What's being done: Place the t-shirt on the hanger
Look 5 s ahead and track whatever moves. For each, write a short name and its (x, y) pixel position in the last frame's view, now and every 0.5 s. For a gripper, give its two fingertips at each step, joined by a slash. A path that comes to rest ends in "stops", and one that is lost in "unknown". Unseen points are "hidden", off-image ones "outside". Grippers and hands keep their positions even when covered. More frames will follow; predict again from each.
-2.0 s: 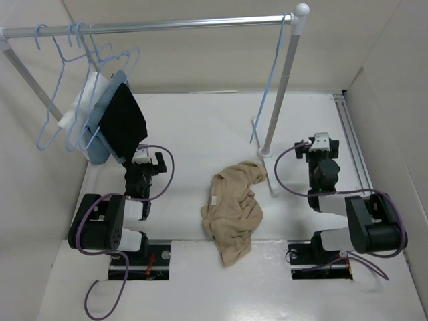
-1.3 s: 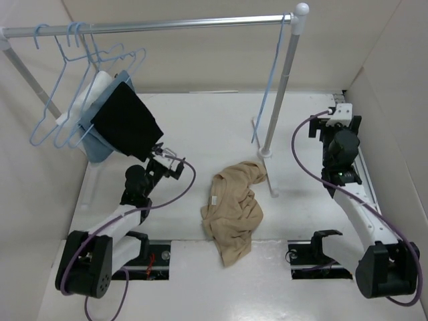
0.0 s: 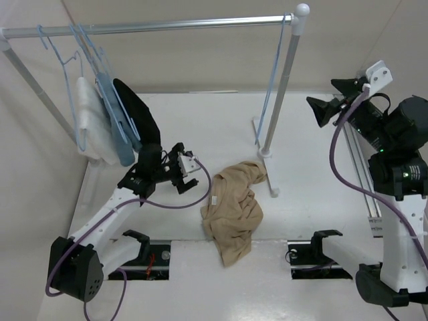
tan t-shirt: (233, 209) (233, 209) (233, 209) (233, 209) (233, 209) (233, 209) (233, 209) (230, 204) (216, 187) stops
blue wire hanger: (270, 84) (271, 84) (273, 84) (261, 68) (250, 78) (254, 121) (260, 123) (263, 125) (266, 129) (266, 130) (254, 144)
robot's left gripper: (190, 157)/(199, 181) (190, 155)/(202, 177) (189, 155)/(201, 177) (189, 157)/(201, 179) (189, 162)/(197, 174) (209, 169)/(218, 189) (212, 178)/(220, 195) (215, 184)/(215, 185) (212, 154)/(212, 155) (217, 154)/(219, 179) (181, 159)/(192, 178)
robot's right gripper: (308, 96)/(331, 80) (267, 78)/(282, 61) (263, 68)/(276, 60) (261, 66)/(261, 66) (249, 96)/(249, 96) (261, 132)/(261, 132) (266, 132)/(266, 132) (267, 135)/(267, 135) (270, 138)/(270, 138) (269, 141)/(269, 141) (254, 150)/(254, 150)

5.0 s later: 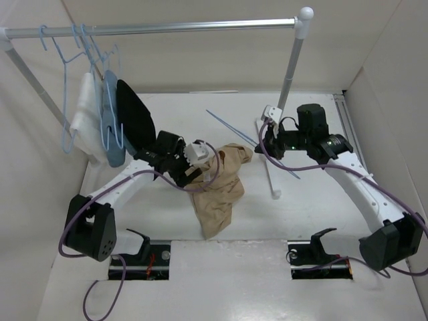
tan t-shirt: (217, 187) (217, 187) (217, 187) (216, 186) (215, 185) (215, 185) (214, 184) (211, 181) (209, 182) (210, 184) (211, 185)
blue wire hanger: (254, 144) (255, 145) (255, 152) (257, 164) (247, 179) (243, 168) (242, 161) (232, 157) (227, 163) (227, 166) (225, 167)
robot's left gripper: (180, 161)/(191, 181) (182, 161)/(189, 175) (185, 168)/(185, 169) (185, 151)/(186, 152) (187, 149)/(188, 150) (191, 151)/(191, 152) (200, 140)/(201, 140) (222, 139)/(222, 140) (211, 141)/(218, 155) (187, 151)/(193, 174) (201, 154)/(203, 167)
robot's right gripper: (254, 149)/(254, 149) (254, 150)/(254, 150) (254, 157)/(254, 157) (261, 170)/(261, 170) (246, 185)/(246, 185) (245, 174)/(245, 174) (242, 164)/(242, 164) (233, 159)/(233, 159) (233, 174)/(233, 174) (232, 173)/(232, 173) (232, 171)/(232, 171)

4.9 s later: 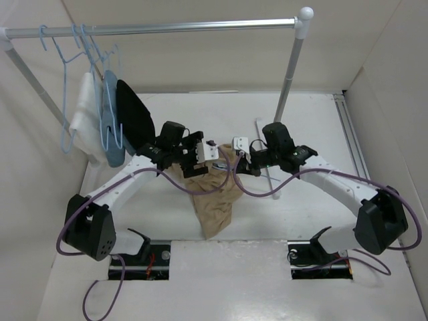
blue wire hanger: (226, 168) (218, 165) (213, 169) (211, 178) (208, 187) (207, 188) (208, 185) (204, 169) (201, 153) (201, 152) (206, 154)
robot's left gripper: (200, 147)/(203, 169) (196, 166)/(196, 168) (187, 173)/(187, 174) (187, 176)/(187, 178) (188, 179)/(188, 180) (188, 180)/(187, 182) (189, 178)/(188, 179) (179, 168)/(179, 170) (173, 159)/(173, 161) (168, 159)/(169, 160) (173, 161)/(174, 162)
robot's right gripper: (232, 172)/(232, 172) (232, 168)/(234, 147) (230, 160)/(238, 145) (221, 162)/(223, 138) (217, 144)/(219, 139) (209, 153)/(214, 147) (205, 154)/(207, 152) (243, 152)/(243, 152) (252, 159)/(252, 159) (257, 156)/(257, 156) (244, 149)/(244, 149)

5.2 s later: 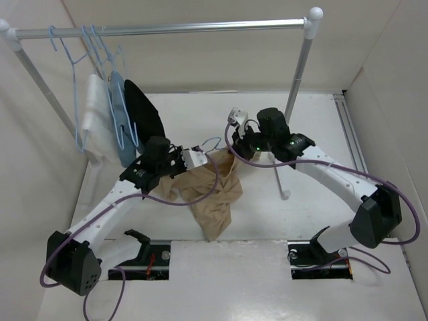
tan t-shirt: (207, 188) (207, 187) (212, 185) (223, 178) (240, 164) (258, 122) (281, 109) (273, 114) (269, 120) stops
blue wire hanger: (209, 154) (218, 151) (221, 149) (224, 141) (247, 124) (288, 64) (294, 52) (287, 60) (281, 72) stops
robot's left gripper: (186, 159)/(187, 161) (192, 157)/(192, 158) (194, 155)/(194, 157) (187, 140)/(193, 150) (173, 125)/(192, 146) (170, 118)/(192, 138) (171, 121)/(192, 140) (171, 124)/(192, 144) (172, 126)/(193, 146) (170, 137)/(191, 153) (166, 155)/(186, 169)
robot's right gripper: (229, 151)/(229, 151) (238, 155)/(247, 134) (234, 150)/(237, 137) (253, 146)/(253, 145) (268, 139)/(269, 138) (312, 89)/(313, 88) (317, 74)/(318, 74) (303, 88)/(304, 88) (295, 90)/(327, 75) (349, 102)/(389, 103) (323, 137)/(353, 142)

